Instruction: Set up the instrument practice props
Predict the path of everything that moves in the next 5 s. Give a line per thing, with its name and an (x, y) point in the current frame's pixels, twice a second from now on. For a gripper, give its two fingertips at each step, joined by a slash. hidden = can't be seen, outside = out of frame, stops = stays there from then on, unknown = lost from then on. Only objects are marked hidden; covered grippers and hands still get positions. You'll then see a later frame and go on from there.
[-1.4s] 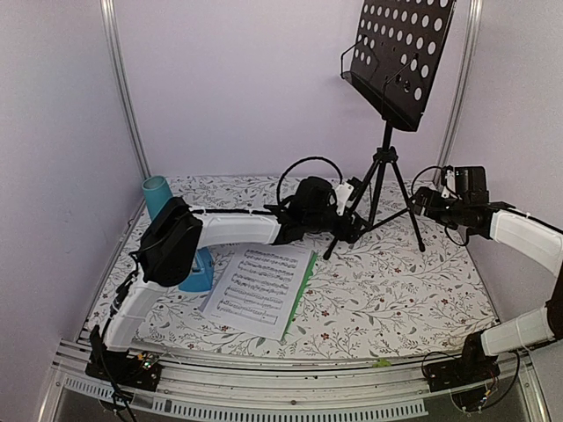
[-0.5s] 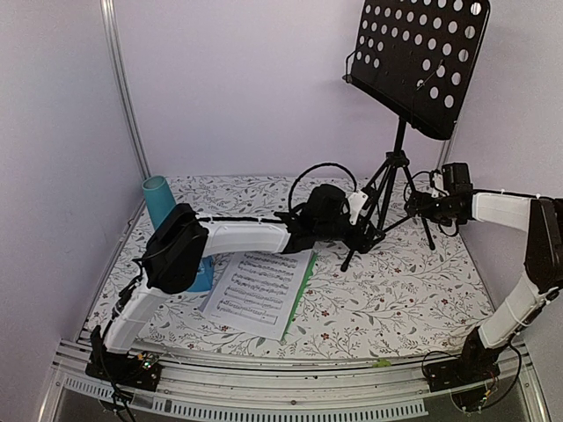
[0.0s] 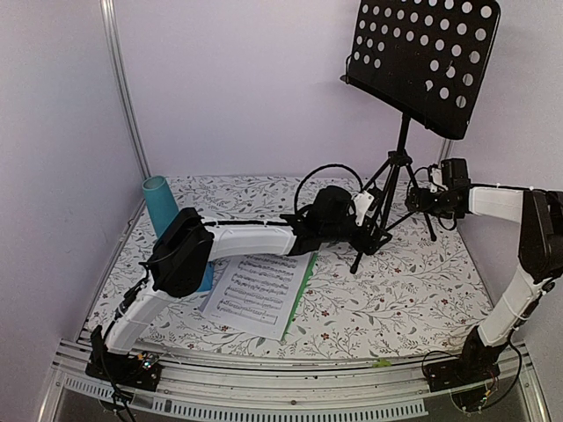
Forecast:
robot's left gripper: (372, 222)/(391, 239) (370, 221)/(393, 240) (351, 204)/(376, 221) (311, 207)/(337, 219) (278, 236)/(305, 246) (252, 248)/(280, 256) (228, 271)/(256, 275) (224, 274)/(252, 276) (226, 276)/(254, 277) stops
robot's right gripper: (406, 201)/(432, 207) (413, 192)/(440, 198) (419, 202)/(446, 212) (402, 234)/(429, 244) (361, 285)/(391, 288) (313, 290)/(345, 291) (283, 297)/(306, 298) (280, 293)/(298, 296) (284, 300)/(300, 304) (284, 299)/(296, 303) (287, 298)/(295, 301)

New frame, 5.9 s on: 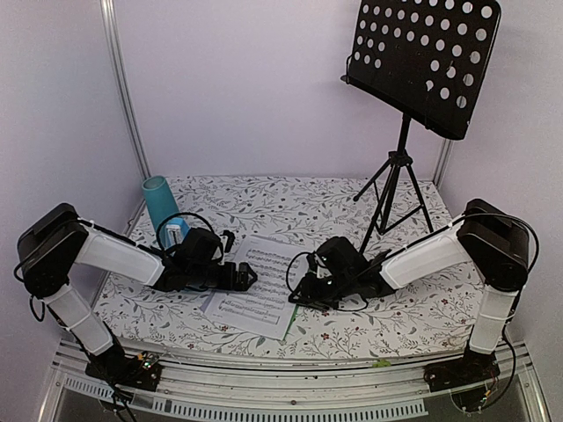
white sheet of music: (260, 286) (261, 286) (261, 286) (261, 286) (263, 283) (269, 271) (280, 240) (283, 212) (286, 184) (289, 163) (291, 156)
robot's left gripper: (229, 277)/(256, 278) (230, 277)/(258, 279) (231, 278)/(258, 279) (232, 278)/(259, 280) (232, 278)/(259, 280) (241, 251)/(268, 252) (247, 212)/(275, 213) (246, 190)/(262, 193) (248, 163)/(250, 170) (247, 162)/(247, 162) (233, 147)/(233, 147)
robot's right gripper: (290, 299)/(298, 302) (292, 299)/(300, 302) (295, 298)/(303, 302) (291, 295)/(298, 298) (296, 293)/(296, 293) (298, 272)/(298, 272) (307, 251)/(307, 251) (327, 219)/(327, 219) (328, 187)/(328, 187) (333, 184)/(333, 184) (324, 180)/(341, 166)

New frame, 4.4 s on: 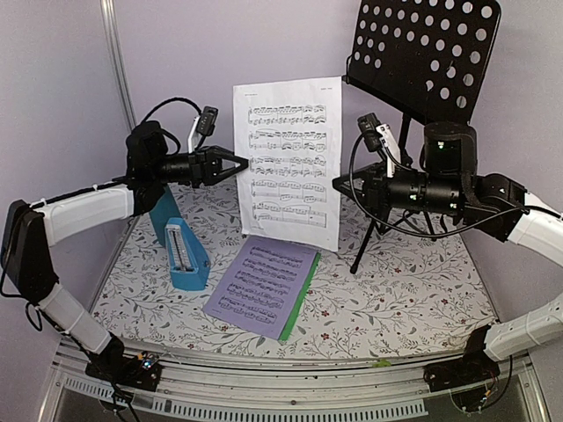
white sheet of music: (289, 164) (291, 157) (293, 150) (328, 122) (418, 58) (495, 20) (526, 18) (516, 23) (498, 23) (486, 25) (483, 28)
robot's left gripper: (248, 162)/(247, 163) (236, 154)/(236, 154) (233, 145)/(233, 145) (251, 149)/(251, 149) (280, 124)/(286, 133) (349, 98)/(363, 107) (400, 107)/(420, 119) (380, 147)/(398, 158) (365, 191)/(381, 200) (358, 230)/(372, 238) (365, 252)/(368, 254)
robot's right gripper: (334, 183)/(334, 183) (323, 186)/(339, 172) (331, 146)/(345, 133) (340, 138)/(341, 137) (417, 80)/(417, 80) (543, 20)/(543, 20) (559, 23)/(559, 23) (561, 30)/(561, 30) (541, 23)/(541, 23) (522, 23)/(522, 23) (521, 24)/(521, 24)

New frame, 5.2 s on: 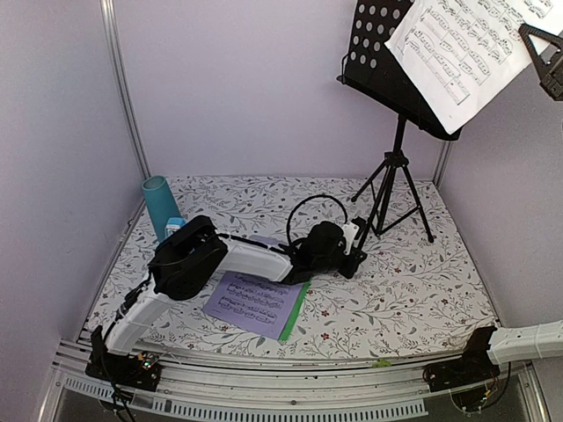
black music stand: (408, 118) (398, 122) (389, 127) (387, 130) stops
white sheet of music: (481, 30) (487, 27) (491, 25) (494, 20) (496, 18) (497, 21) (498, 27) (498, 30) (503, 33) (509, 39) (512, 41)
robot's left gripper: (361, 254)/(364, 256) (347, 265)/(350, 267) (343, 272)/(347, 274) (341, 278)/(344, 280) (338, 267)/(351, 277) (343, 214)/(362, 225) (360, 136)/(383, 145) (398, 122)/(421, 132) (405, 121)/(425, 131) (407, 98)/(427, 107) (415, 104)/(430, 111)
robot's right gripper: (517, 27)/(517, 27) (516, 29)/(516, 29) (529, 24)/(529, 24) (538, 19)/(538, 19) (541, 18)/(541, 18) (547, 21)/(547, 21) (537, 29)/(537, 29) (540, 33)/(540, 33) (551, 35)/(551, 35) (553, 43)/(553, 43) outside

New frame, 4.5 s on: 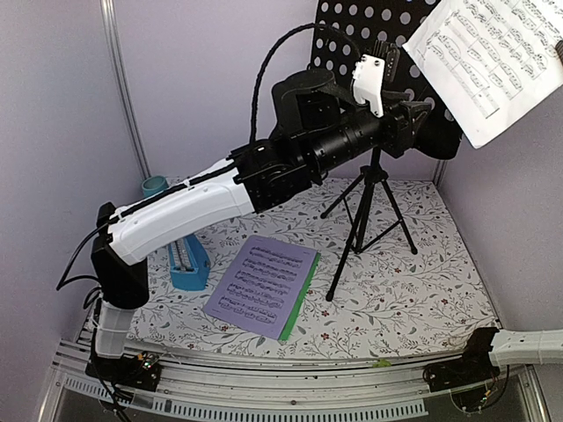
white sheet of music: (509, 40) (512, 41) (514, 43) (513, 39) (510, 32) (506, 25) (499, 20) (487, 12) (481, 3) (489, 0) (466, 0)
robot's left gripper: (407, 98)/(427, 107) (415, 104)/(430, 111) (413, 95)/(424, 100) (416, 93)/(418, 94) (413, 96)/(415, 96) (412, 97)/(413, 97) (407, 95)/(408, 96) (404, 94)/(406, 94) (406, 95)/(407, 96) stops
robot's right gripper: (553, 43)/(553, 43) outside outside (560, 53)/(560, 53) outside (555, 40)/(555, 40) (559, 35)/(559, 35) (547, 33)/(547, 33) (544, 34)/(544, 34) (550, 28)/(550, 28) (525, 13)/(525, 13)

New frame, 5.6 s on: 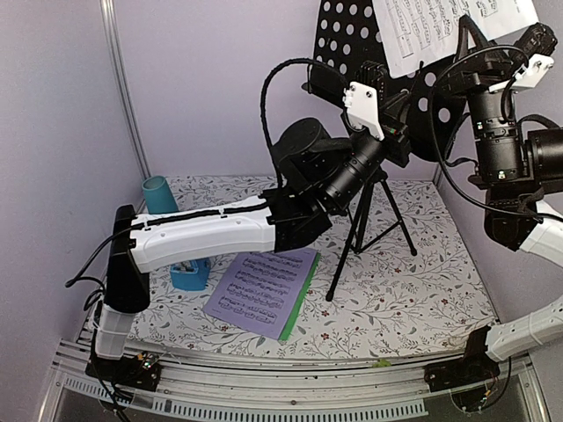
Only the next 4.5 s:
white sheet of music: (444, 0) (436, 6) (427, 12) (428, 0) (421, 3) (425, 7) (427, 24) (428, 44) (434, 56) (435, 59)
robot's right gripper: (464, 18)/(464, 18) outside (465, 17)/(465, 17) outside (440, 1)/(440, 1) (457, 1)/(457, 1) (467, 4)/(467, 4) (464, 22)/(464, 22) (471, 30)/(471, 30) (473, 33)/(473, 33)

